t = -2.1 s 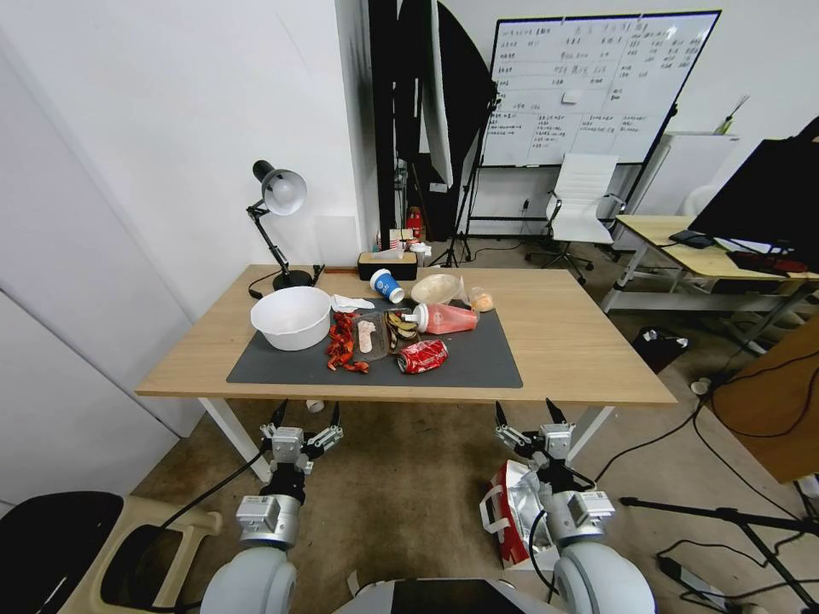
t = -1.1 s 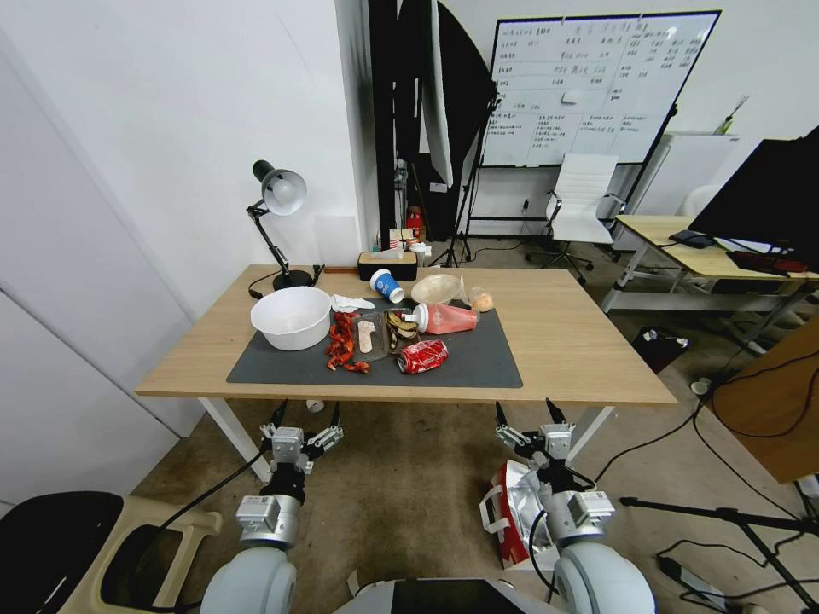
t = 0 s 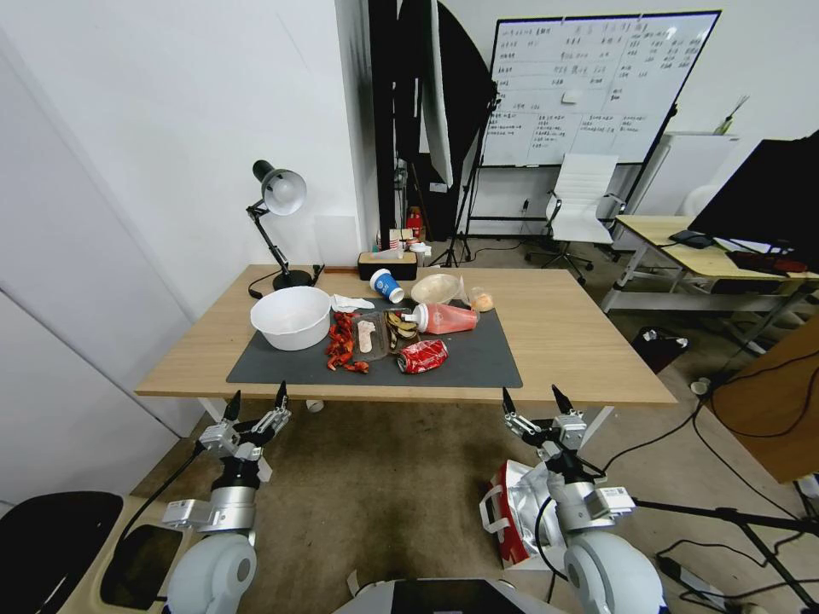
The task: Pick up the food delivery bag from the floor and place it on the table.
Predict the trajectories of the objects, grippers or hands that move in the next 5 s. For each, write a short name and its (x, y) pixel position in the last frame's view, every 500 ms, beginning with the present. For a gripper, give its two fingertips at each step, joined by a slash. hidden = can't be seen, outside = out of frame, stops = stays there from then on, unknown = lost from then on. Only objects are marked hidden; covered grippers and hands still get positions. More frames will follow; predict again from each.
red and white delivery bag: (536, 516) (536, 516) (537, 515) (540, 514) (542, 512) (545, 510) (547, 507) (549, 505) (552, 504) (555, 502) (558, 500)
left gripper: (239, 389)/(284, 381) (238, 389)/(286, 383) (242, 391)/(290, 386) (245, 393)/(294, 388) (248, 393)/(295, 388) stops

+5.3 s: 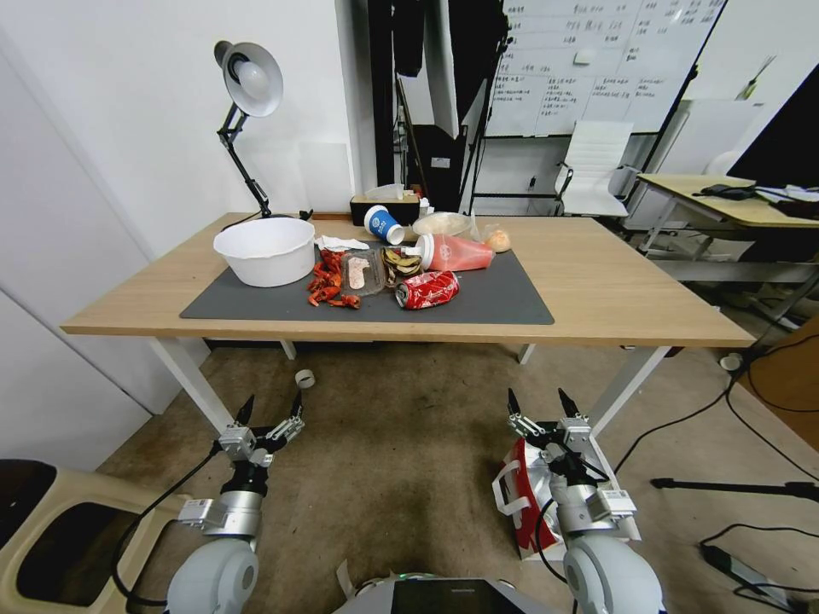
red and white delivery bag: (559, 499) (563, 496) (566, 494) (569, 491) (573, 488) (577, 486) (581, 483) (585, 481) stops
right gripper: (509, 388)/(559, 388) (509, 386)/(559, 386) (509, 389)/(559, 389) (511, 388)/(561, 389) (514, 387)/(563, 388) (515, 388)/(565, 389) (516, 387)/(566, 389) (518, 387)/(569, 389) (521, 386)/(572, 389) (587, 395)/(628, 426) (654, 404)/(683, 463)

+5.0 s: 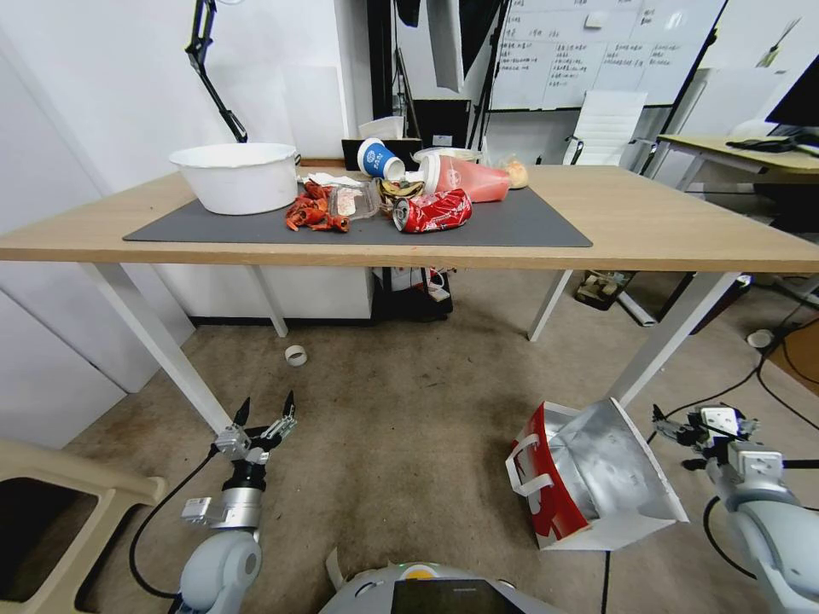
red and white delivery bag: (590, 478) (590, 478) (590, 478) (590, 478) (589, 481) (544, 464) (508, 468) (516, 473) (502, 490) (495, 490) (488, 490)
left gripper: (250, 395)/(292, 390) (253, 397)/(296, 390) (253, 398)/(297, 393) (251, 397)/(296, 390) (251, 397)/(296, 390) (243, 393)/(288, 388) (242, 388)/(287, 381) (234, 382)/(280, 376) stops
right gripper: (654, 404)/(683, 463) (622, 420)/(642, 439) (604, 421)/(622, 431) (608, 430)/(614, 432) (612, 432)/(616, 435) (545, 398)/(549, 400) (504, 382)/(508, 385) (494, 372)/(498, 375) (467, 390)/(471, 391) (462, 390)/(466, 391) (458, 390)/(462, 391)

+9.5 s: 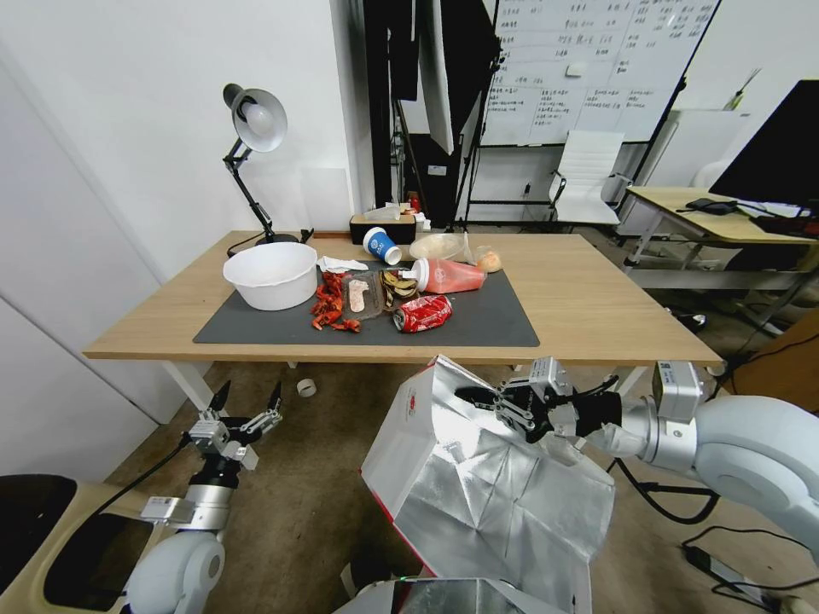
red and white delivery bag: (485, 492) (484, 492) (482, 492) (481, 491) (481, 491) (480, 491) (480, 491) (477, 475) (473, 448) (514, 339) (572, 278)
right gripper: (454, 391)/(458, 393) (454, 391)/(458, 393) (454, 392)/(458, 394) (454, 393)/(458, 394) (454, 392)/(458, 393) (454, 392)/(458, 393) (454, 393)/(458, 394) (460, 374)/(464, 376) (470, 344)/(473, 345) (553, 251)/(557, 252) (627, 214)/(631, 215)

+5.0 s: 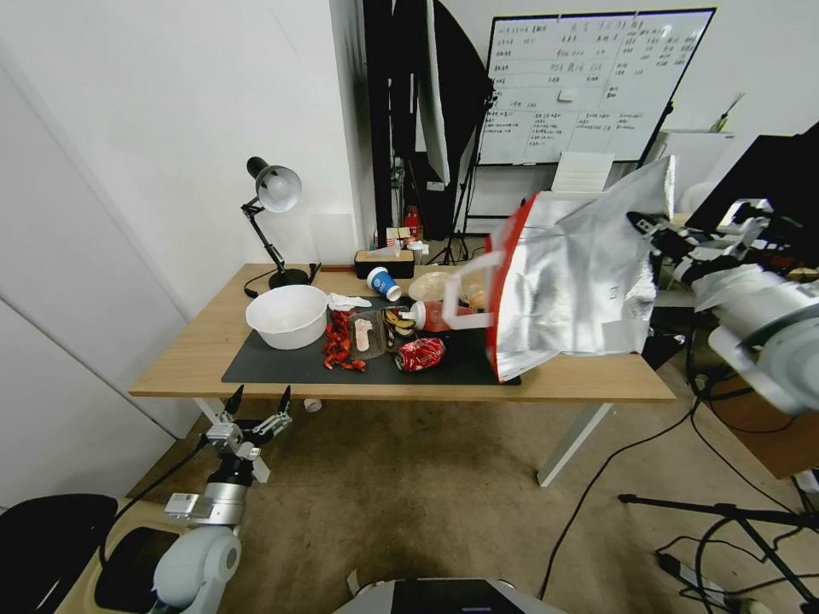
red and white delivery bag: (572, 278) (570, 286) (561, 291) (546, 294) (544, 302) stops
right gripper: (627, 214)/(631, 215) (624, 234)/(628, 236) (611, 253)/(615, 253) (593, 260)/(597, 260) (595, 251)/(617, 258) (626, 237)/(655, 249) (655, 217)/(704, 232) (619, 269)/(669, 278) (584, 321)/(635, 325) (552, 359)/(600, 358) (535, 376)/(578, 371)

